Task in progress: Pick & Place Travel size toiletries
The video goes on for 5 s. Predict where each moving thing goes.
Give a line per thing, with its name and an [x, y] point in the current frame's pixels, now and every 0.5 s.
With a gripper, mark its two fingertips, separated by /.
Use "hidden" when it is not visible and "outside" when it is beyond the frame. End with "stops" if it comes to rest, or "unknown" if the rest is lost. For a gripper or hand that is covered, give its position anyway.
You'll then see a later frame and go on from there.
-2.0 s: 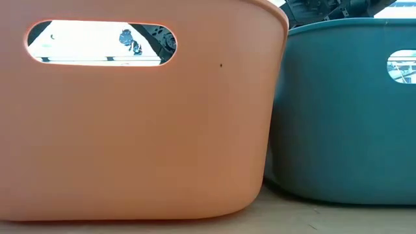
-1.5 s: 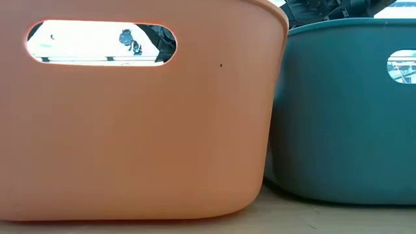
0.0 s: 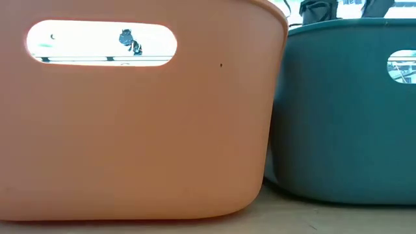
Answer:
clear bag of toiletries: hidden hidden hidden hidden [373, 10] [394, 16] [399, 12] [400, 39] [403, 57] [405, 74] hidden
left gripper: outside outside outside outside [155, 30]/[153, 27] [155, 34]/[164, 28] stops
right gripper: [296, 84]/[309, 88] [293, 84]/[306, 88] [292, 84]/[302, 88] [296, 72]/[302, 75] outside outside outside outside outside [398, 72]/[415, 70] [385, 59]/[411, 52]

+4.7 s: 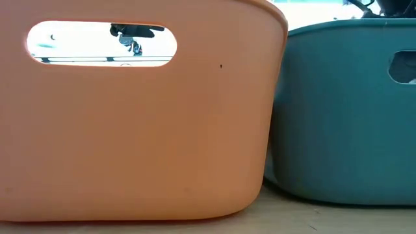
left gripper: [155, 36]/[164, 29] [154, 37]/[164, 30] [158, 50]/[170, 41] [185, 84]/[198, 73] [191, 94]/[204, 84] [188, 94]/[202, 84] outside outside outside outside outside
right gripper: [398, 72]/[415, 70] [370, 52]/[398, 45] [319, 42]/[341, 46] [273, 55]/[289, 62] [265, 51]/[281, 58] [256, 48]/[272, 54] [254, 42]/[270, 49] outside outside outside outside

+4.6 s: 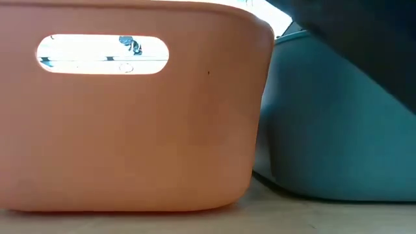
right gripper: outside outside outside outside outside [296, 18]/[302, 22] [324, 18]/[329, 22] [359, 19]/[364, 23] [394, 19]/[399, 23] [329, 18]/[334, 9] [311, 26]/[314, 19]

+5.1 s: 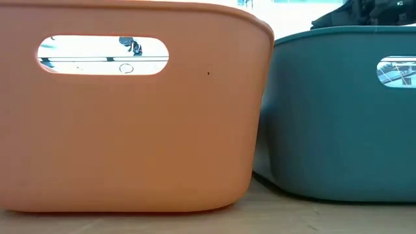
left gripper: outside [139, 46]/[153, 44] [149, 99]/[175, 90] [147, 121]/[170, 116] [147, 128]/[166, 123] [146, 129]/[162, 125] [146, 129]/[160, 125] [147, 128]/[158, 125] [147, 122]/[153, 120] [140, 98]/[145, 95] [133, 73]/[137, 71]
right gripper: [310, 29]/[312, 23] [339, 40]/[344, 37] [344, 49]/[351, 49] stops

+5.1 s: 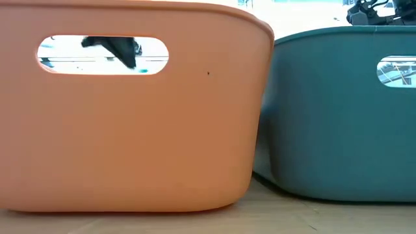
left gripper: [131, 68]/[136, 66] outside outside outside outside [169, 101]/[188, 94] [163, 112]/[183, 107] [159, 122]/[176, 118] [159, 124]/[171, 121] [159, 126]/[167, 124] [154, 103]/[161, 101]
right gripper: [343, 49]/[350, 49] [340, 53]/[346, 53] [336, 56]/[343, 56] [335, 57]/[341, 57] [333, 58]/[340, 58] [335, 62]/[341, 62] [337, 62]/[343, 62] [337, 60]/[344, 60] stops

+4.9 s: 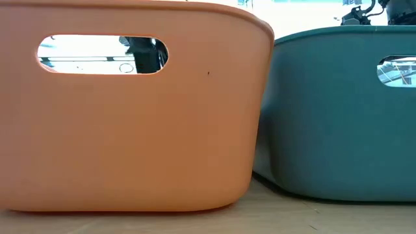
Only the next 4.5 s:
pale wrapped toiletry: hidden [142, 60] [118, 44] hidden hidden hidden hidden hidden hidden hidden
left gripper: [156, 114]/[162, 112] [146, 61]/[153, 58] outside outside outside outside outside [167, 108]/[187, 102] [159, 126]/[178, 121] [159, 129]/[175, 125]

